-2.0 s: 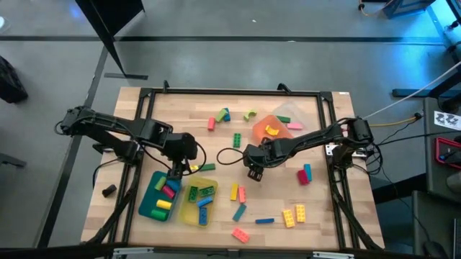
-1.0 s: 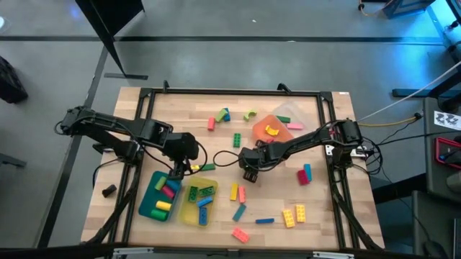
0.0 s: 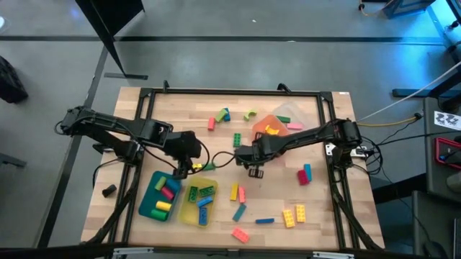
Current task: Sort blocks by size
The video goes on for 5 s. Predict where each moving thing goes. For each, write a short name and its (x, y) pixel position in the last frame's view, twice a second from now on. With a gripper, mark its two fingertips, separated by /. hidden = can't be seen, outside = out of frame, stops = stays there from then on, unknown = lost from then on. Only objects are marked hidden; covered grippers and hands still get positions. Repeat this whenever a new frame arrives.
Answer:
robot's left gripper: (199, 158)/(197, 167) (201, 155)/(200, 164) (217, 146)/(219, 155) (213, 127)/(219, 133) (206, 111)/(213, 115) (205, 111)/(212, 114) (207, 119)/(214, 122) (209, 124)/(216, 128) (209, 126)/(213, 128) (193, 133)/(197, 136) (175, 168)/(179, 172)
robot's right gripper: (255, 156)/(256, 154) (276, 131)/(277, 128) (282, 132)/(283, 128) (281, 134)/(283, 129) (285, 124)/(287, 119) (292, 117)/(296, 112) (297, 119)/(301, 115) (305, 127)/(309, 124) stops

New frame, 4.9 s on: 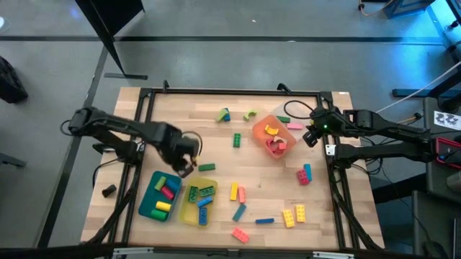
robot's left gripper: (177, 163)/(181, 167) (165, 183)/(169, 188) (165, 180)/(171, 188) (202, 137)/(208, 145) (218, 110)/(223, 118) (221, 110)/(224, 118) (221, 110)/(226, 117) (222, 108)/(226, 114) (223, 110)/(225, 114) (224, 109)/(226, 113) (210, 149)/(211, 154)

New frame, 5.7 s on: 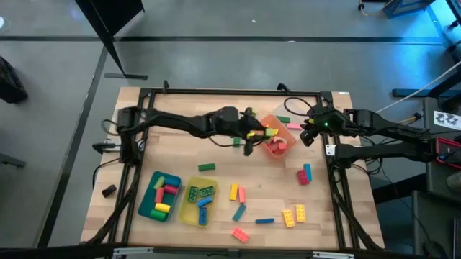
light green arch block: (270, 132) hidden hidden (261, 129) stops
red studded brick: (303, 177) (303, 177) (303, 177) (303, 177) (303, 177) (303, 177) (302, 178) (302, 179) (296, 180) (268, 183) (240, 185)
robot's left gripper: (269, 130)/(269, 136) (267, 126)/(268, 131) (265, 119)/(268, 128) (247, 117)/(248, 127) (221, 112)/(222, 122) (195, 122)/(196, 132) (189, 123)/(190, 132) stops
robot's right gripper: (301, 126)/(304, 122) (297, 146)/(300, 144) (298, 150)/(301, 148) (295, 167)/(299, 165) (296, 178)/(301, 175) (296, 176)/(307, 171) (297, 177)/(308, 172) (296, 179)/(306, 174) (295, 180)/(301, 177) (284, 188)/(288, 183) (239, 188)/(241, 182)

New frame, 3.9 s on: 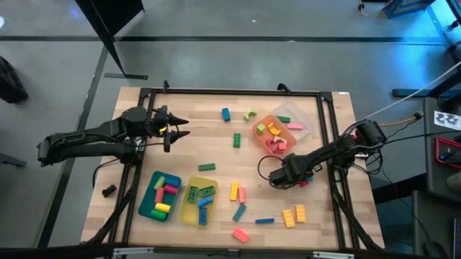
red studded brick: (302, 180) (274, 182) (245, 184) (226, 184) (209, 183) (205, 195) stops
pink arch block: (280, 143) (280, 143) (280, 143) (280, 143) (280, 143) (280, 143) hidden (280, 143) (279, 144) (275, 146) (271, 149)
robot's right gripper: (298, 179)/(303, 176) (287, 187)/(293, 182) (249, 189)/(252, 184) (210, 187)/(209, 179) (204, 185)/(203, 177) (202, 179)/(203, 167) (217, 143)/(222, 135) (234, 137)/(243, 132) (234, 139)/(243, 135) (233, 142)/(243, 138) (235, 142)/(241, 140)

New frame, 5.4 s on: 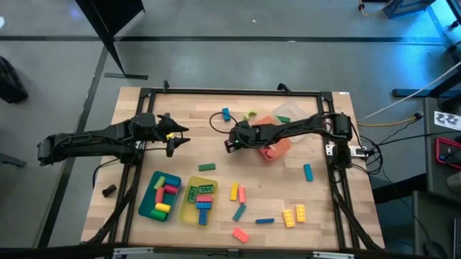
green studded brick: hidden (224, 142) (213, 173) (208, 178) (203, 183) (197, 189) stops
robot's left gripper: (189, 130)/(190, 139) (189, 130)/(190, 139) (190, 129)/(191, 138) (191, 126)/(193, 134) (192, 126)/(193, 134) (193, 123)/(195, 130) (206, 107)/(212, 111) (219, 115)/(226, 115) (221, 114)/(228, 113) (223, 117)/(230, 115) (223, 118)/(229, 116)
robot's right gripper: (234, 141)/(239, 139) (221, 145)/(227, 142) (211, 175)/(214, 170) (206, 185)/(208, 178) (205, 189)/(208, 180) (218, 172)/(220, 160) (247, 133)/(252, 121) (269, 127)/(274, 115) (277, 119)/(281, 107) stops

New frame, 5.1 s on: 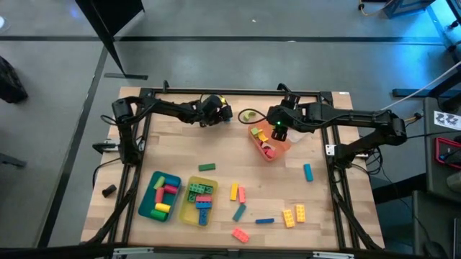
blue arch block: (226, 114) (226, 114) (226, 114) hidden hidden (255, 126) (267, 130) (269, 135) stops
robot's left gripper: (223, 119)/(230, 116) (224, 116)/(230, 114) (227, 116)/(233, 114) (238, 113)/(239, 113) (255, 118)/(255, 118) (257, 127)/(258, 128) (267, 130)/(269, 132) (267, 128)/(269, 133) (248, 114)/(250, 119) (208, 121)/(209, 126) (200, 127)/(202, 132)
robot's right gripper: (274, 119)/(278, 107) (274, 119)/(278, 107) (275, 119)/(279, 107) (285, 116)/(291, 104) (287, 116)/(294, 105) (278, 115)/(286, 105) (276, 116)/(284, 106) (276, 117)/(284, 106) (271, 116)/(277, 105) (253, 113)/(255, 102) (250, 115)/(250, 105)

